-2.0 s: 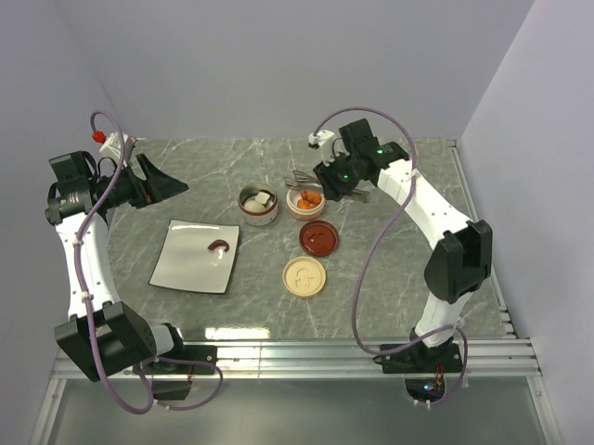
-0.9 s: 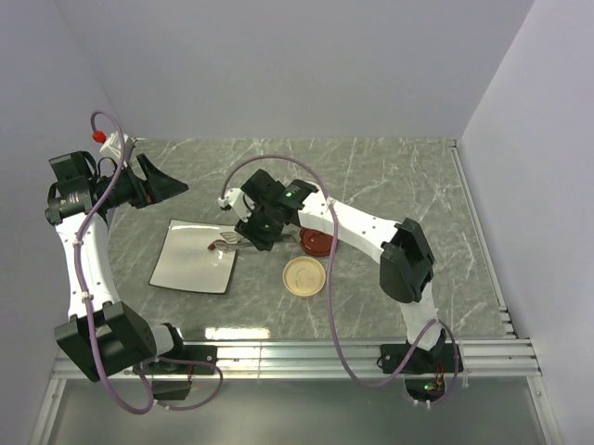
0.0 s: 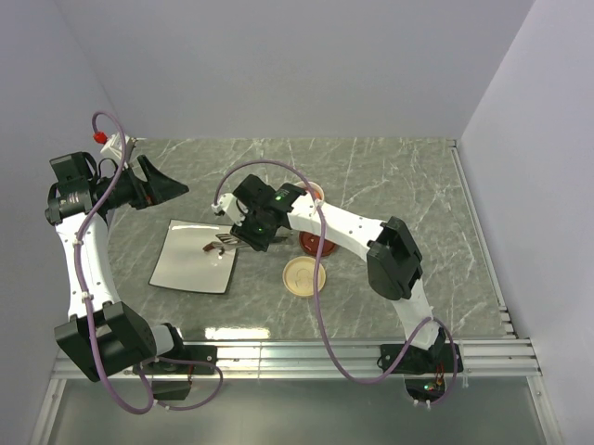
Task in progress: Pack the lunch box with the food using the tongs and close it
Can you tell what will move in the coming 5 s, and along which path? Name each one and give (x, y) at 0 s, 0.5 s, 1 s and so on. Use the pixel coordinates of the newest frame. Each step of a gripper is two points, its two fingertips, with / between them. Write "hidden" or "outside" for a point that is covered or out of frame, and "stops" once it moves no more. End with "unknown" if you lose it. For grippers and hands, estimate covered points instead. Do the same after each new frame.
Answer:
metal tongs: (251, 239) (247, 238) (244, 240) (244, 240) (256, 234) (324, 214) (341, 204) (334, 196) (330, 198) (336, 189) (363, 180)
curved dark red food piece: (213, 247) (213, 247) (212, 248) (212, 248) (219, 240) (288, 212) (305, 195) (304, 192) (307, 191) (306, 193) (302, 197)
robot's right gripper: (256, 250)/(260, 240) (251, 247)/(256, 236) (249, 249)/(253, 238) (250, 250)/(253, 242) (258, 241)/(261, 233) (329, 220)/(334, 213) (342, 212)/(347, 207) (336, 203)/(341, 198) (332, 209)/(341, 199) (333, 197)/(342, 187) (360, 183)/(372, 177)

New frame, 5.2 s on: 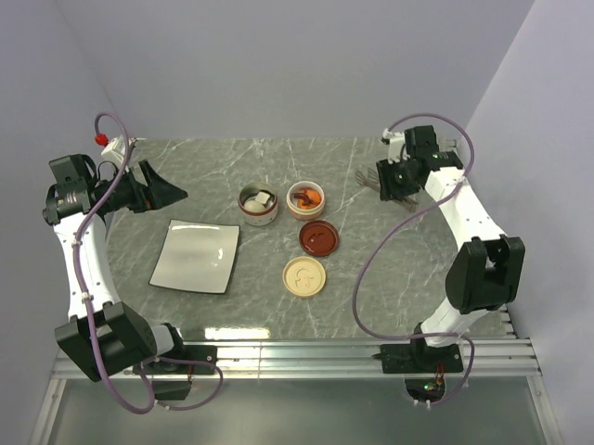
metal tongs: (386, 190) (387, 202) (388, 215) (389, 222) stops
cream round lid: (304, 276) (304, 276) (304, 276) (304, 276) (304, 276) (304, 278) (302, 282) (290, 262) (274, 201) (278, 178) (281, 178)
robot's left gripper: (168, 196)/(186, 193) (164, 199)/(185, 198) (163, 204)/(186, 207) (165, 209)/(187, 214) (165, 213)/(189, 217) (166, 217)/(189, 220) (167, 219)/(190, 220) (169, 211)/(190, 213) (186, 201)/(202, 232) (182, 164)/(188, 176) (217, 154)/(227, 185)
robot's right gripper: (381, 198)/(393, 194) (390, 220)/(403, 219) (383, 228)/(407, 225) (376, 210)/(402, 204) (331, 265)/(347, 252) (321, 277)/(333, 266) (323, 271)/(324, 269) (295, 256)/(295, 256) (276, 191)/(276, 191) (272, 185)/(272, 185) (283, 178)/(283, 178)

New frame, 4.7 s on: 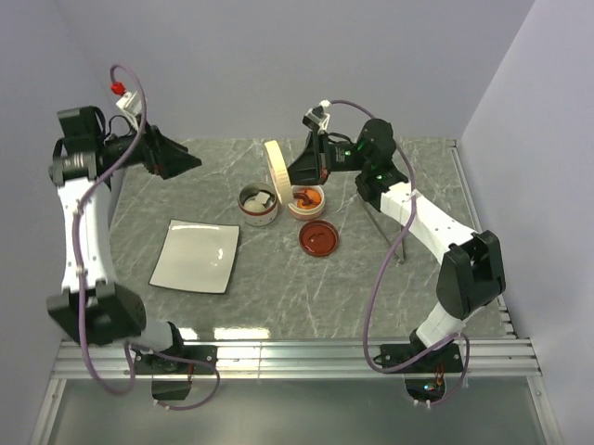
cream round lid: (278, 172) (284, 183) (279, 203) (287, 183) (283, 187) (281, 190) (280, 195) (279, 196) (288, 177) (292, 168) (289, 168)
robot's left gripper: (186, 149)/(200, 160) (252, 171)/(255, 217) (262, 178)/(263, 226) (257, 178)/(264, 225) (266, 178)/(270, 225) (268, 177)/(272, 225) (268, 176)/(272, 224) (268, 181)/(270, 227) (269, 197)/(269, 233) (256, 178)/(267, 206) (267, 169)/(275, 188)
robot's right gripper: (278, 180)/(278, 180) (280, 191)/(280, 191) (275, 207)/(275, 207) (286, 186)/(286, 186) (279, 194)/(279, 194) (276, 198)/(276, 198) (274, 202)/(274, 202) (275, 201)/(275, 201) (285, 181)/(285, 181) (286, 175)/(286, 175) (282, 177)/(282, 177)

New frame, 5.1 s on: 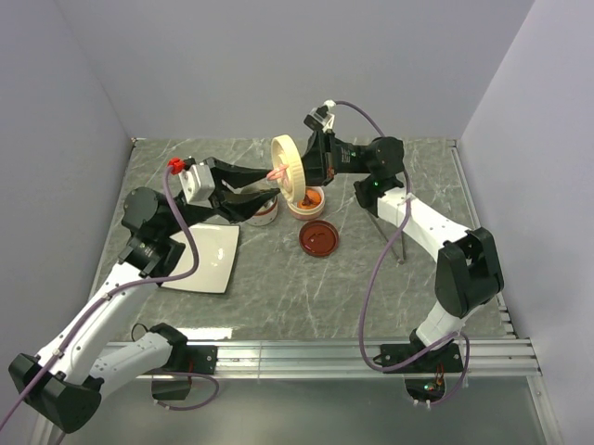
cream round lid: (288, 169) (288, 169) (289, 167) (293, 169) (302, 177) (304, 188) stops
robot's left gripper: (272, 171)/(279, 188) (277, 173)/(278, 174) (275, 173)/(276, 174) (288, 175)/(289, 176) (304, 178)/(305, 178) (302, 184)/(304, 184) (305, 196)/(307, 195) stops
robot's right gripper: (281, 179)/(281, 179) (279, 181)/(279, 181) (303, 167)/(304, 177) (357, 162)/(374, 167) (377, 177)/(401, 181) (383, 176)/(409, 179) (381, 178)/(406, 182) (379, 178)/(404, 182) (377, 179)/(401, 182) (376, 181)/(400, 185) (375, 183)/(399, 187)

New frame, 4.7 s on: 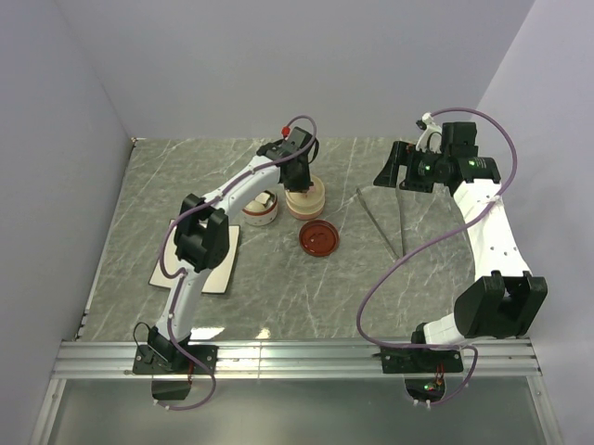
cream round lid: (304, 192) (306, 194) (313, 197) (325, 202) (326, 205) (328, 208) stops
pink round lunch container: (305, 201) (306, 201) (313, 203) (325, 208) (325, 211) (328, 213) stops
robot's left gripper: (305, 191)/(306, 191) (306, 195)/(307, 195) (315, 198)/(316, 197) (325, 203)/(326, 203) (325, 207)/(326, 207) (327, 208)/(328, 208) (324, 213)/(330, 215) (317, 211)/(325, 212) (330, 189)/(331, 189) (331, 206)/(332, 206) (325, 205)/(325, 205)

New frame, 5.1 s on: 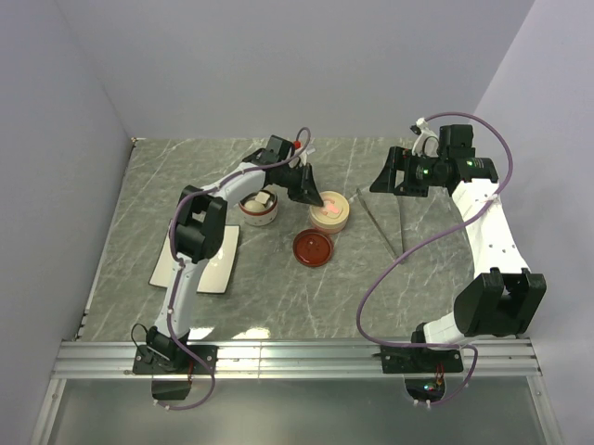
dark red round lid: (313, 248) (313, 248) (313, 248) (313, 248) (312, 247) (310, 247) (301, 235) (290, 206) (286, 194) (289, 203) (294, 200)
robot's left gripper: (323, 205)/(324, 205) (321, 186)/(326, 186) (281, 151)/(290, 156) (232, 173)/(239, 176) (228, 189)/(235, 191) (228, 190)/(234, 192) (219, 177)/(229, 180) (225, 181)/(234, 181) (246, 195)/(256, 206) (260, 183)/(279, 195) (272, 192)/(289, 204)
robot's right gripper: (371, 188)/(393, 192) (368, 195)/(390, 193) (335, 242)/(353, 222) (304, 269)/(309, 254) (301, 270)/(304, 262) (301, 265)/(301, 264) (284, 234)/(284, 234) (287, 196)/(287, 196) (289, 186)/(289, 186) (288, 193)/(288, 193) (294, 184)/(294, 184)

